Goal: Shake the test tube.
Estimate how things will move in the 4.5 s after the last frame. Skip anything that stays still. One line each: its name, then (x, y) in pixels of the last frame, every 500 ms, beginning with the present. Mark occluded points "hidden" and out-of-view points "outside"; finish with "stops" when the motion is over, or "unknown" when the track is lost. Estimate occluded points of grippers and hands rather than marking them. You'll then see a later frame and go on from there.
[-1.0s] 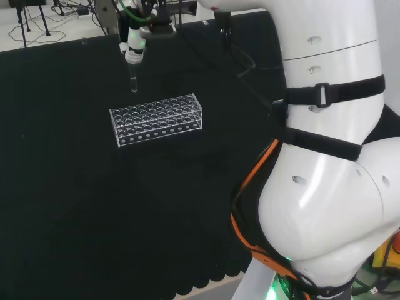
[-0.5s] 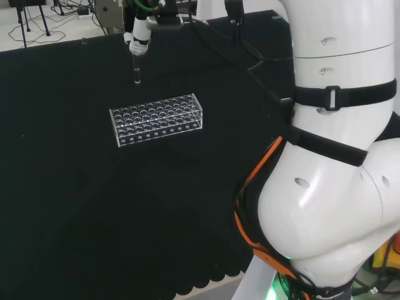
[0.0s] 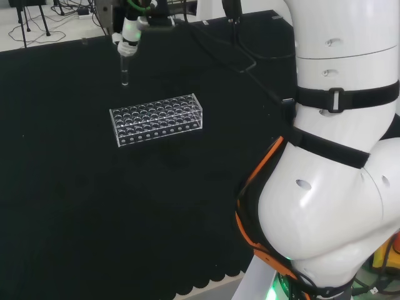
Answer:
clear glass test tube: (124, 67) (112, 68) (151, 65) (194, 57) (181, 60) (141, 64) (148, 65) (155, 66) (193, 59) (175, 64)
robot's hand: (132, 47) (119, 48) (154, 45) (197, 37) (186, 40) (147, 44) (127, 46) (157, 46) (194, 41) (178, 45)

